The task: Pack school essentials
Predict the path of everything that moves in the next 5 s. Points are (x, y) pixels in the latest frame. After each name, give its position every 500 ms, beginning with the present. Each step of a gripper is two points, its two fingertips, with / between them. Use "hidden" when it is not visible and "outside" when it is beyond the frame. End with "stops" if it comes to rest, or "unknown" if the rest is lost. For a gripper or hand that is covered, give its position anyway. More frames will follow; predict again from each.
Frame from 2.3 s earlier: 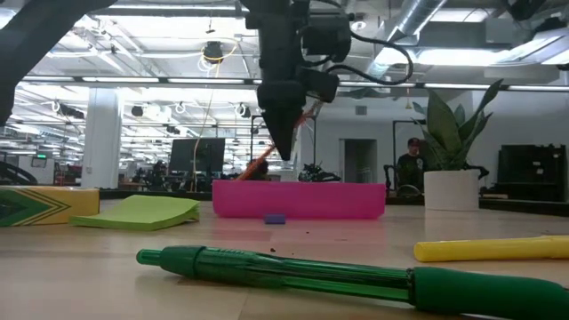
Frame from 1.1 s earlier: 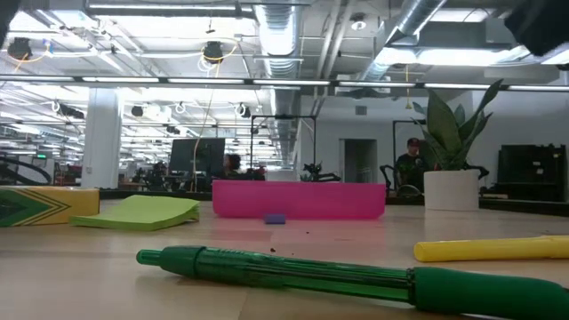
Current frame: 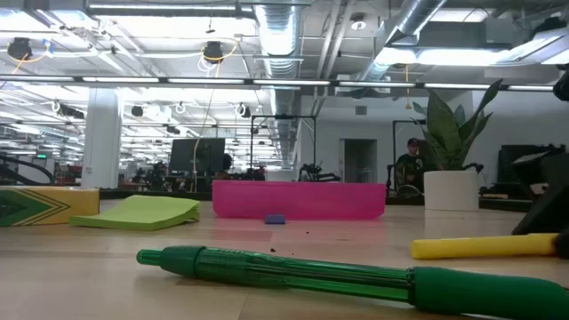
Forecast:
yellow marker: (499, 246) (467, 181) (447, 141) hidden hidden hidden hidden hidden hidden hidden hidden
robot's left gripper: outside outside outside outside outside outside outside (164, 11)/outside outside outside outside
robot's right gripper: outside/(543, 292) (559, 260)/(545, 257) (420, 67)/(416, 73) outside outside outside outside outside outside outside outside

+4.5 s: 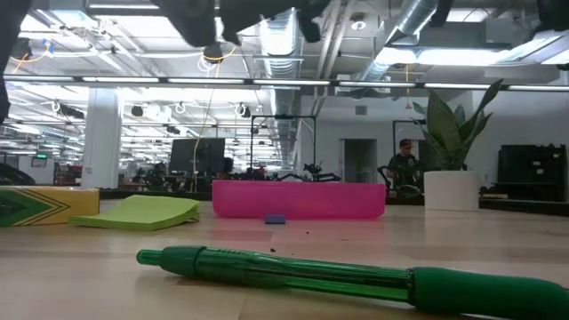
yellow marker: hidden hidden hidden hidden (290, 77) (271, 130) hidden hidden hidden hidden hidden
green pen: (357, 280) (357, 280) (357, 280) (357, 280) (357, 280) (357, 280) (357, 280) (357, 280) (357, 280) (347, 280) (336, 277)
robot's left gripper: outside outside outside outside (294, 71)/(295, 70) (282, 126)/(283, 125) (276, 146)/(278, 145) (300, 55)/(304, 42) outside outside outside
robot's right gripper: outside outside outside outside outside/(408, 16) outside/(409, 16) outside/(409, 15) (433, 56)/(420, 82) (480, 55)/(438, 94) (486, 107)/(417, 151) outside

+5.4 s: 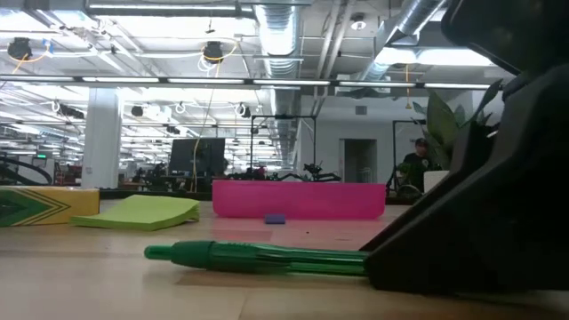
green pen: (329, 263) (382, 234) (385, 5) hidden hidden hidden hidden hidden hidden (243, 135) (257, 128)
robot's left gripper: outside outside outside outside outside outside outside outside (310, 24)/(311, 21) (267, 116)/(269, 113) (247, 135)/(250, 133)
robot's right gripper: outside (411, 235)/(410, 233) (382, 4)/(383, 8) outside outside outside outside outside outside outside outside

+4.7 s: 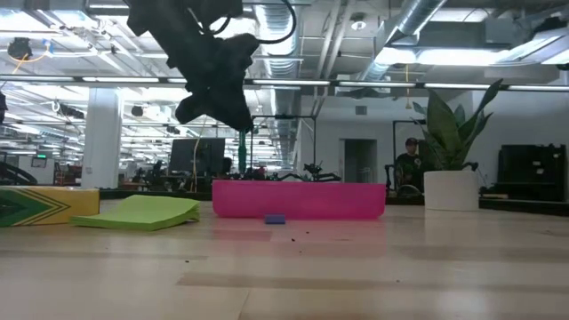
green pen: (243, 135) (266, 123) (289, 112) (300, 107) (263, 130) (245, 140) (259, 146) hidden hidden hidden hidden
robot's left gripper: (249, 132)/(251, 130) (246, 138)/(249, 136) (301, 107)/(304, 104) (311, 103)/(313, 100) (270, 136)/(272, 135) (255, 143)/(256, 142) (268, 155)/(270, 155) (268, 168)/(271, 169) (238, 91)/(237, 76) outside outside

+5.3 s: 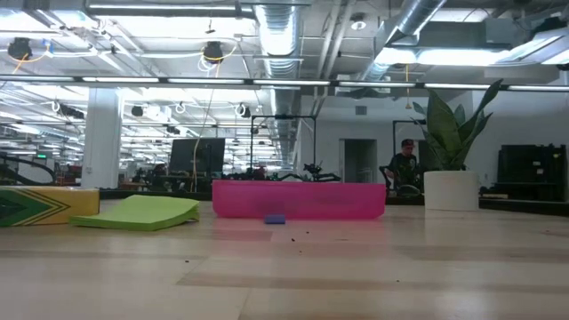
orange wooden pencil: hidden hidden hidden (160, 177) (239, 133) (275, 129) (281, 152) (286, 170) hidden hidden hidden
robot's left gripper: outside outside outside (157, 164)/(157, 164) (268, 95)/(268, 95) (273, 140)/(274, 140) (284, 166)/(284, 166) (288, 172)/(288, 172) (272, 138)/(274, 137) (119, 94)/(100, 70) (38, 158)/(5, 151)
robot's right gripper: outside outside outside outside outside outside outside/(472, 1) outside/(473, 1) outside/(477, 3) outside/(477, 2) outside/(469, 0)

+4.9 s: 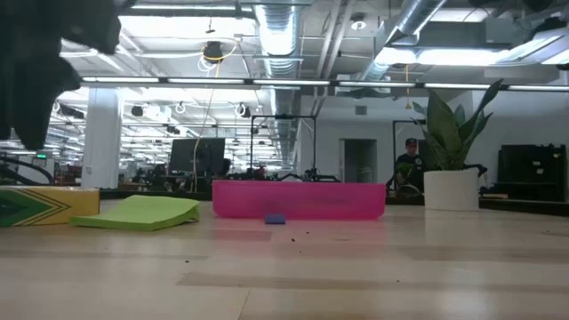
yellow and green crayon box: (46, 206) (46, 206) (45, 206) (44, 205) (44, 205) (44, 205) (44, 205) (44, 205) (44, 205) (59, 209) (78, 212)
green sticky note pad: (139, 212) (140, 213) (140, 213) (141, 213) (141, 213) (141, 213) (141, 213) (141, 213) (141, 213) (167, 215) (200, 217)
robot's left gripper: (35, 150)/outside (27, 190)/(0, 189) (38, 189)/(11, 190) (14, 191)/(8, 191) (18, 172)/(18, 172) (42, 94)/(43, 89) outside outside outside/(22, 162) (58, 177)/(73, 147) (123, 115)/(138, 101)
robot's right gripper: outside/(472, 1) outside outside/(470, 1) outside/(470, 1) outside/(470, 1) outside/(441, 13) (272, 50)/(285, 79) (170, 101)/(191, 124) (181, 173)/(201, 184) (222, 104)/(237, 125) (338, 55)/(346, 71)

